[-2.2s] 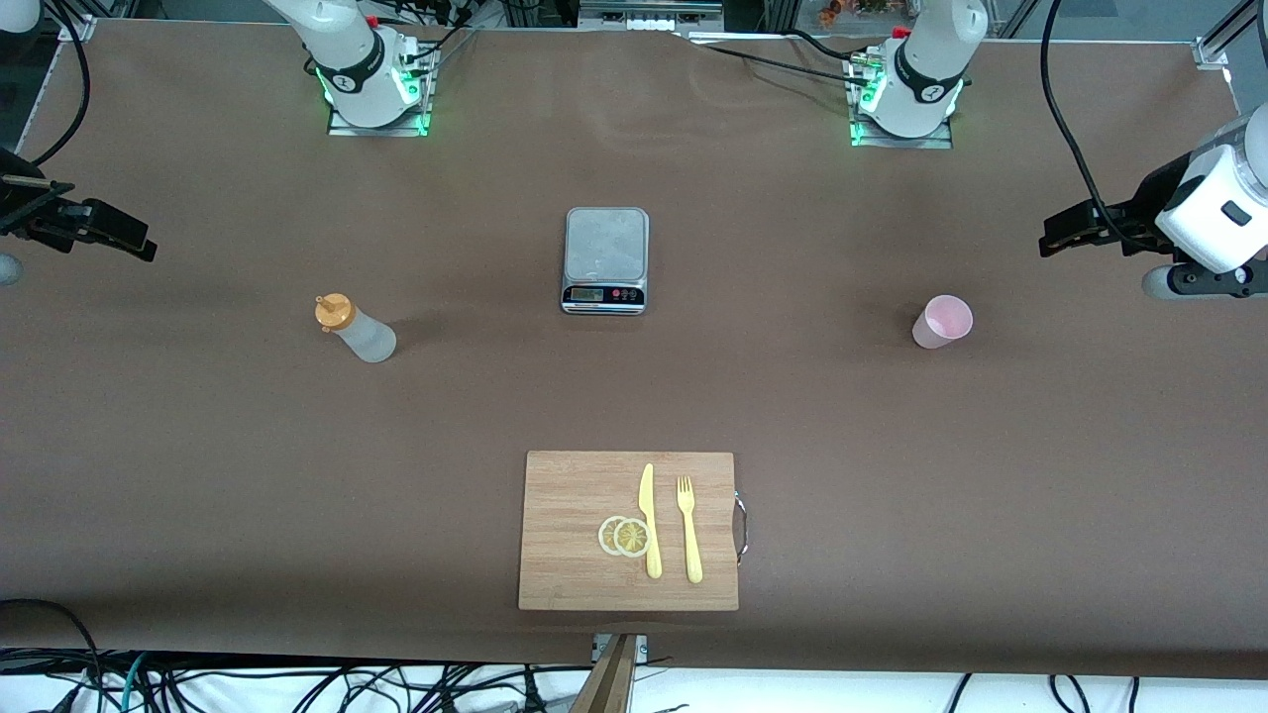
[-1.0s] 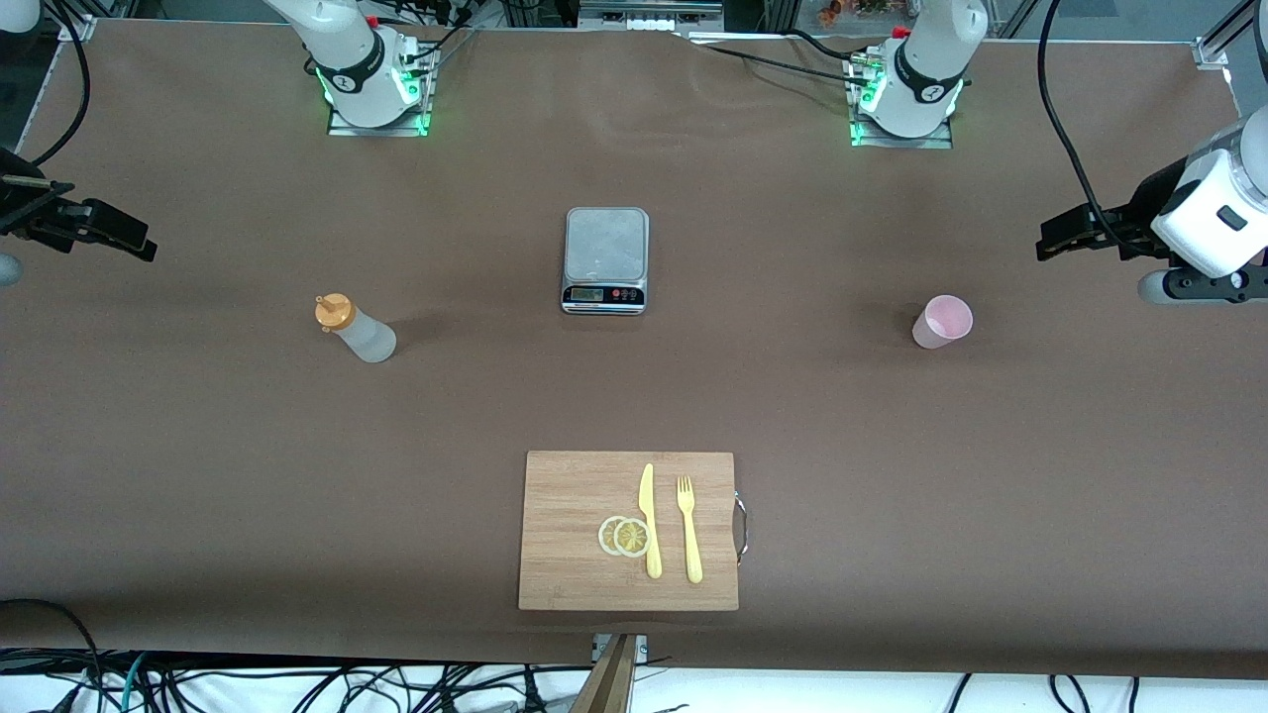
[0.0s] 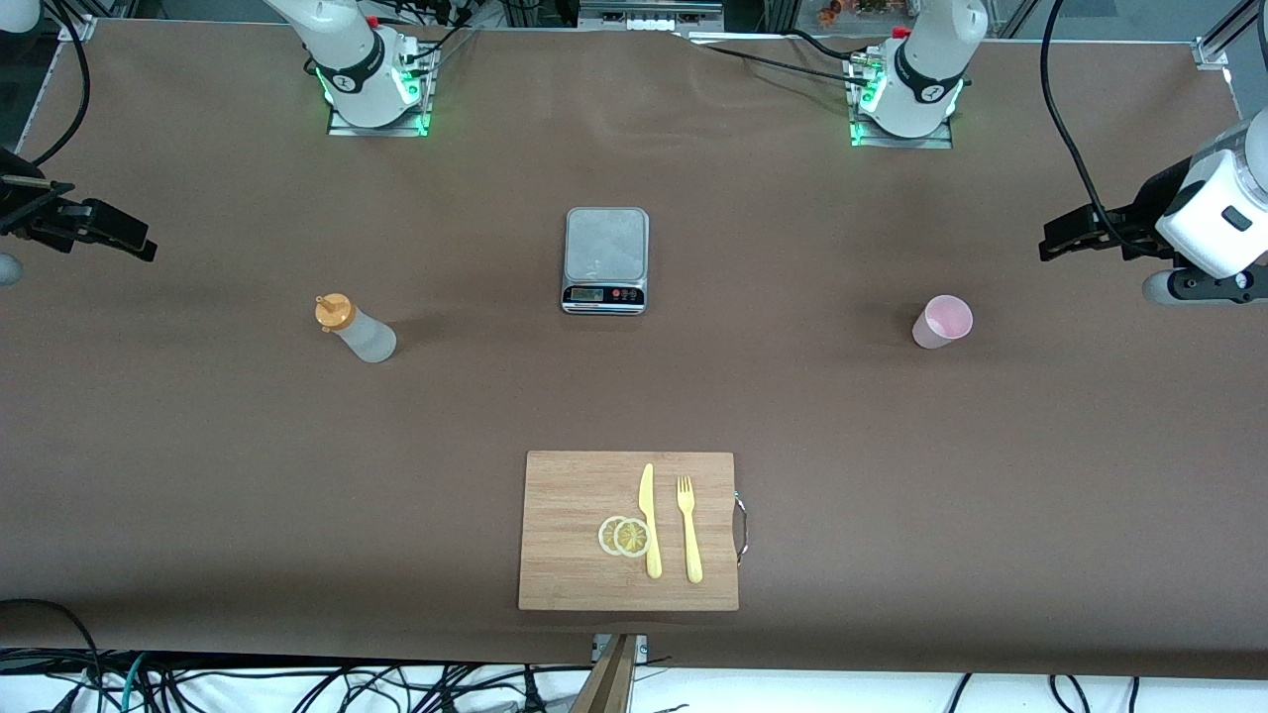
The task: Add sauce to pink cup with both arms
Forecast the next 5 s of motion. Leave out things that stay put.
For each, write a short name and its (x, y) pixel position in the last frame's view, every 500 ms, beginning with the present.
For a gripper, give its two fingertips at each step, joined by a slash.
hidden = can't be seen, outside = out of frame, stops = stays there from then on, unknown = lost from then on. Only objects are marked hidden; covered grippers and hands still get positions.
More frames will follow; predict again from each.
robot's left gripper: (1044, 252)/(1119, 251) (1044, 252)/(1119, 251) (1044, 252)/(1118, 251) (1043, 262)/(1116, 260) (1058, 303)/(1125, 294) (1024, 346)/(1086, 344) (986, 346)/(1040, 346) (961, 335)/(1011, 336) (954, 334)/(996, 336) stops

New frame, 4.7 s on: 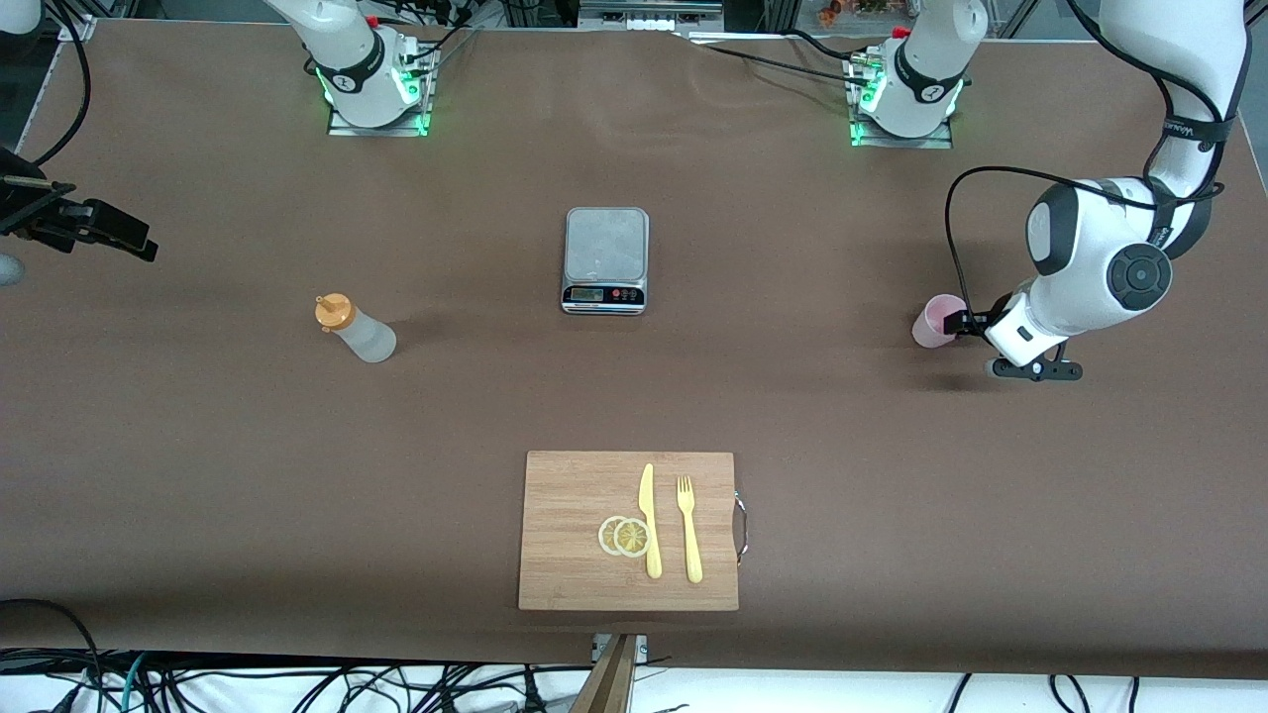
pink cup: (939, 321) (939, 317) (939, 317) (927, 315) (858, 304) (788, 294) (731, 285) hidden hidden hidden (600, 230)
robot's left gripper: (953, 333)/(988, 335) (953, 323)/(994, 327) (953, 313)/(993, 319) (949, 313)/(978, 317) (962, 322)/(964, 322) (890, 331)/(891, 331) (734, 271)/(736, 271) (645, 235)/(646, 236) (619, 222)/(620, 222) (616, 227)/(626, 228) (615, 231)/(666, 234)
robot's right gripper: (75, 241)/(152, 250) (75, 241)/(152, 250) (75, 241)/(152, 250) (75, 241)/(152, 250) (75, 241)/(152, 250) (75, 241)/(152, 250) (77, 240)/(153, 248) (77, 239)/(153, 248) (86, 244)/(162, 252) (149, 286)/(215, 265) (212, 325)/(248, 278)

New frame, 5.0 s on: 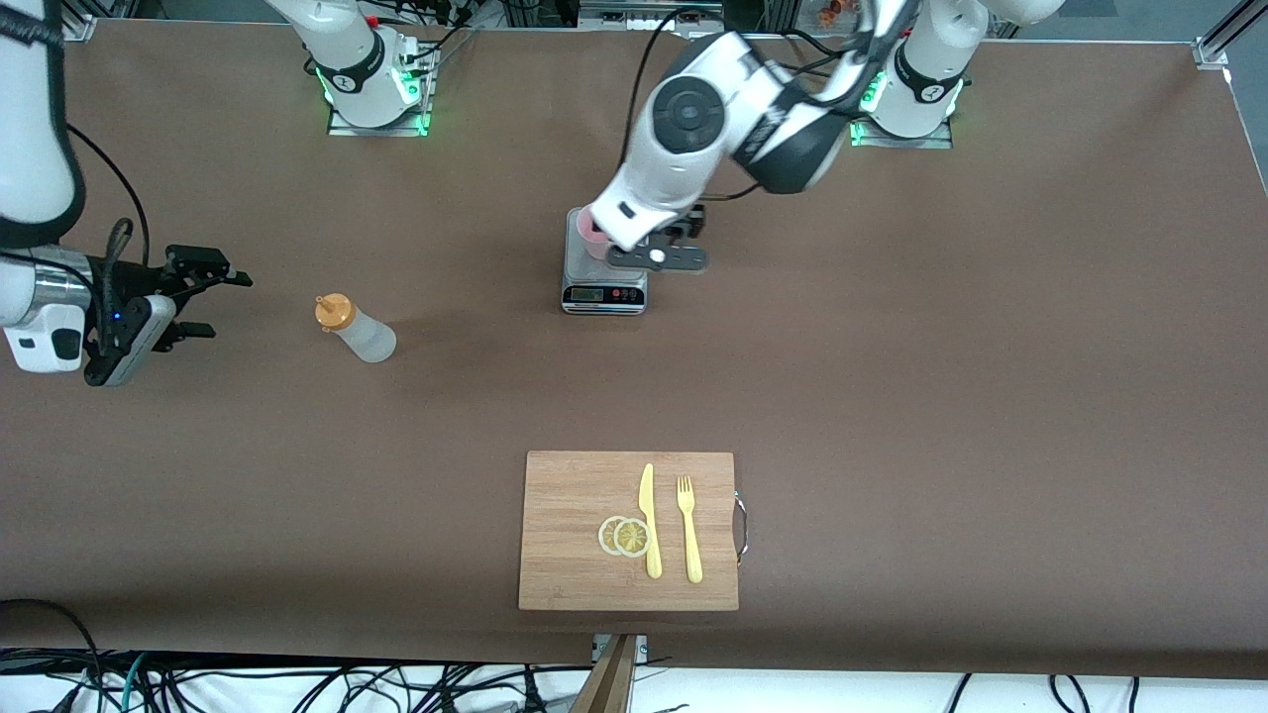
sauce bottle with orange cap: (357, 329) (357, 329) (357, 329) (357, 329) (357, 329) (359, 331) (363, 340) (398, 322) (443, 295) (476, 269) (490, 247)
robot's left gripper: (614, 231)/(665, 234) (806, 272)/(875, 275) (1011, 286)/(1081, 286) (1054, 253)/(1128, 258) (1044, 241)/(1116, 247) stops
robot's right gripper: (212, 324)/(248, 278) (248, 350)/(255, 294) (300, 362)/(299, 306) (340, 350)/(335, 299) (365, 355)/(358, 303) (384, 353)/(374, 302) (390, 342)/(386, 323) (411, 339)/(405, 322) (439, 309)/(434, 293) (481, 273)/(479, 256) (495, 246)/(493, 229)

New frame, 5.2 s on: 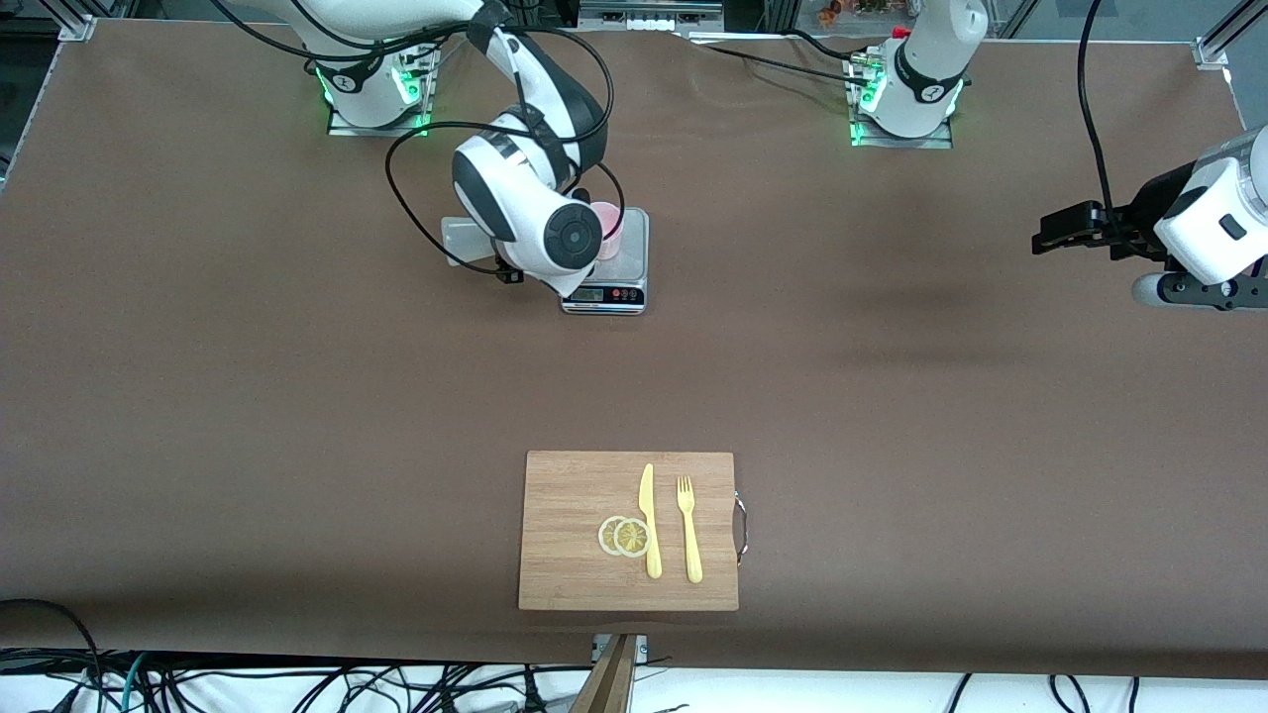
sauce bottle with orange cap: (495, 238) (510, 228) (513, 229) (504, 258) (476, 312) (403, 355) (349, 356) (349, 349) (349, 342) stops
robot's right gripper: (495, 243)/(494, 227) (501, 236)/(500, 220) (504, 237)/(503, 221) (512, 265)/(509, 249) (488, 320)/(485, 304) (429, 362)/(427, 345) (383, 357)/(381, 340) (384, 345)/(381, 330) (382, 344)/(376, 317) (340, 351)/(326, 301) (252, 355)/(247, 297)

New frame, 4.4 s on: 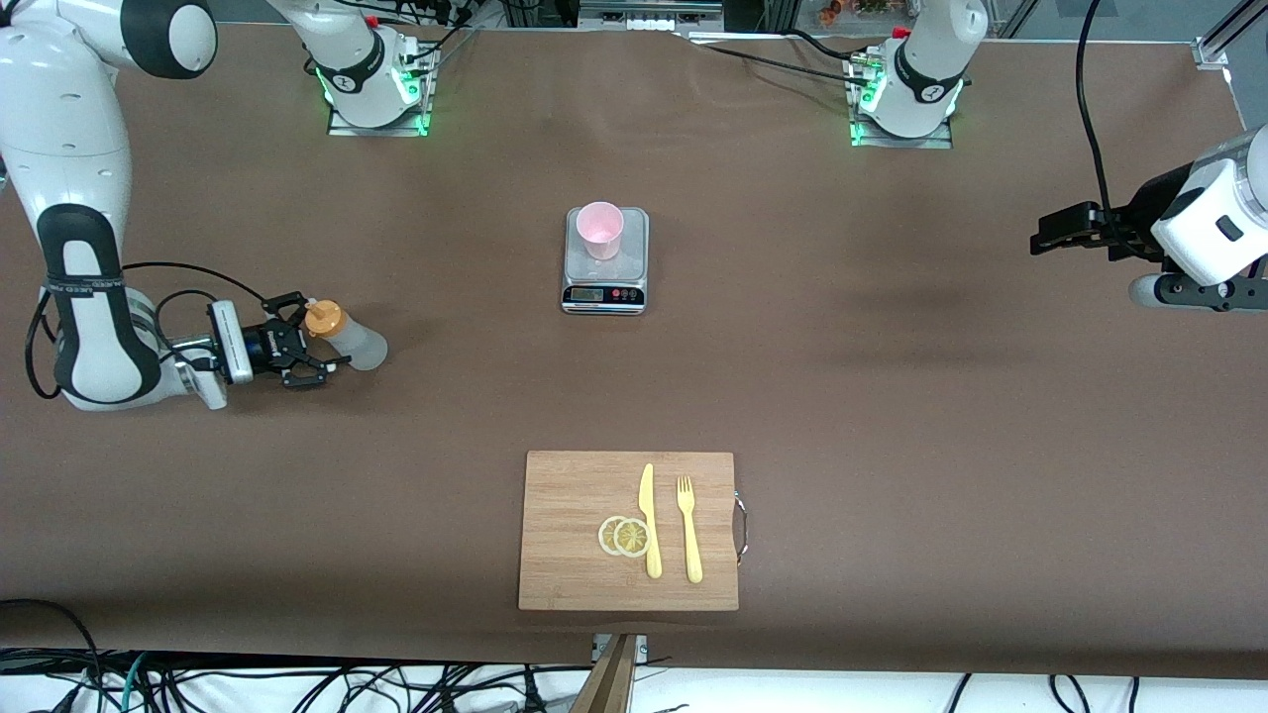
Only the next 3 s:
robot's right gripper: (351, 352)/(337, 303) (270, 356)/(261, 300) (200, 346)/(223, 287) (187, 323)/(245, 289) (150, 298)/(220, 291) (91, 235)/(164, 240) (67, 224)/(143, 231)

